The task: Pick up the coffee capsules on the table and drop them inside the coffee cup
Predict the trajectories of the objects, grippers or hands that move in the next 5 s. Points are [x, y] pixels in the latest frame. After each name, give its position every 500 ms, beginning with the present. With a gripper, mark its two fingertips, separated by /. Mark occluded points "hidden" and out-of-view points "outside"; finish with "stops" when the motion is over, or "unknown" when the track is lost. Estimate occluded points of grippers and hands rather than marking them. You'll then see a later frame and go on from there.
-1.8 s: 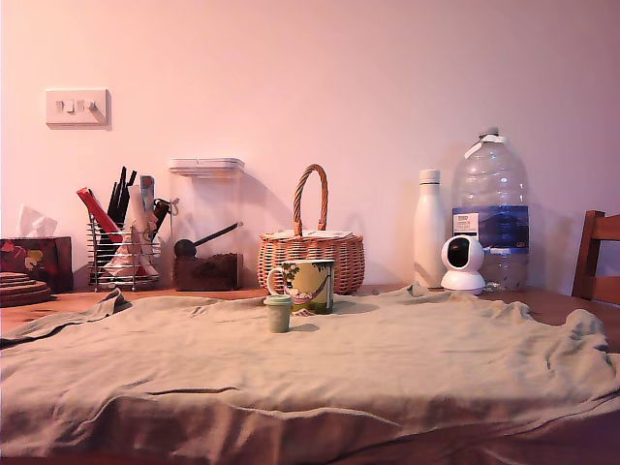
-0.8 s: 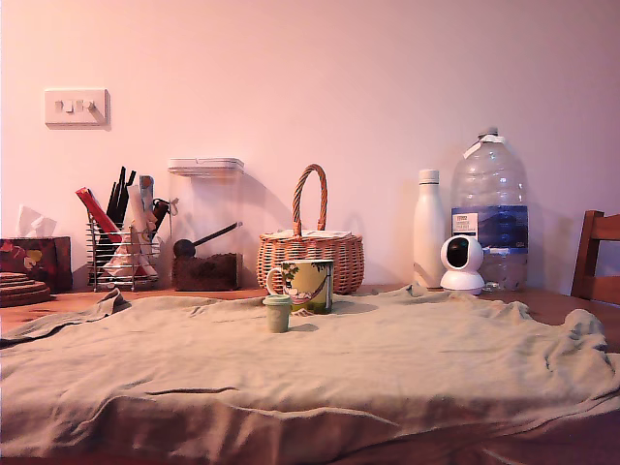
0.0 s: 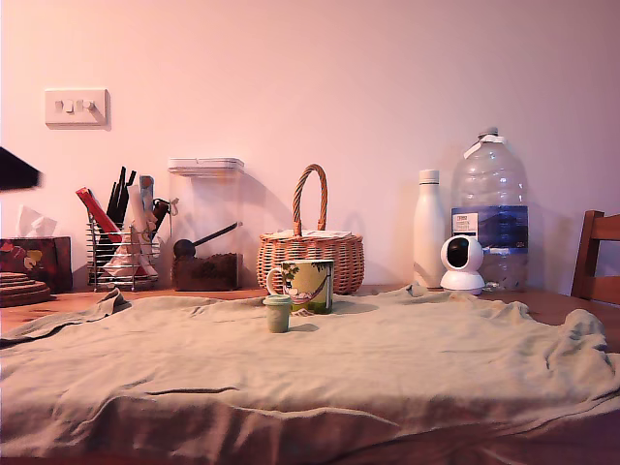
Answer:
gripper: [29, 178]/[30, 177] [58, 210]/[94, 198] [74, 232]/[123, 217] [95, 260]/[143, 248] [131, 284]/[177, 276] [166, 284]/[209, 277] [201, 288]/[243, 283] [224, 280]/[264, 276] [238, 302]/[277, 299] [255, 315]/[292, 312] [263, 309]/[299, 306]

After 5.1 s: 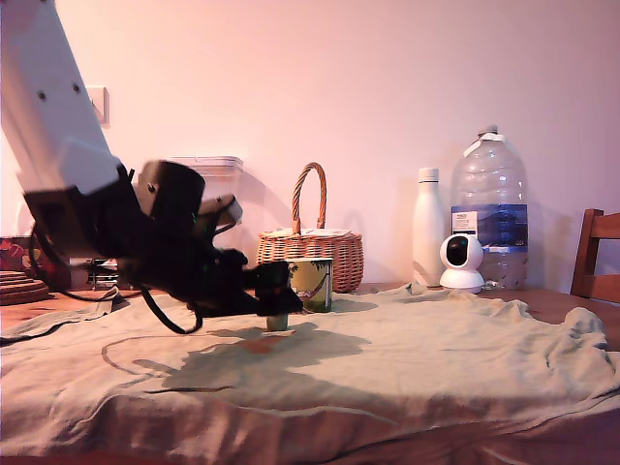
green coffee capsule: [278, 314] [278, 314] [283, 308] [295, 293] [302, 243] [298, 204] [298, 192] [298, 180] [298, 193] [298, 224] [297, 225]
gripper: [265, 310]/[301, 307] [267, 323]/[302, 320] [277, 321]/[290, 320] [292, 297]/[305, 295] [304, 243]/[315, 241] [292, 218]/[303, 215] [288, 214]/[299, 212] [290, 185]/[302, 182] [294, 197]/[306, 194] [291, 234]/[303, 232] [291, 233]/[303, 231]

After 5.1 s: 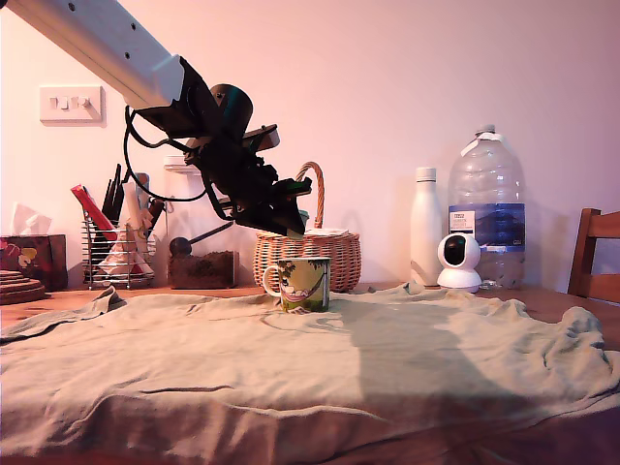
gripper: [291, 233]/[303, 231] [281, 238]/[311, 234] [286, 234]/[303, 232] [295, 201]/[296, 201] [297, 197]/[297, 197] [293, 177]/[293, 177] [287, 135]/[287, 135] [230, 152]/[230, 152] [173, 141]/[173, 141] [144, 185]/[144, 185] [119, 200]/[119, 200]

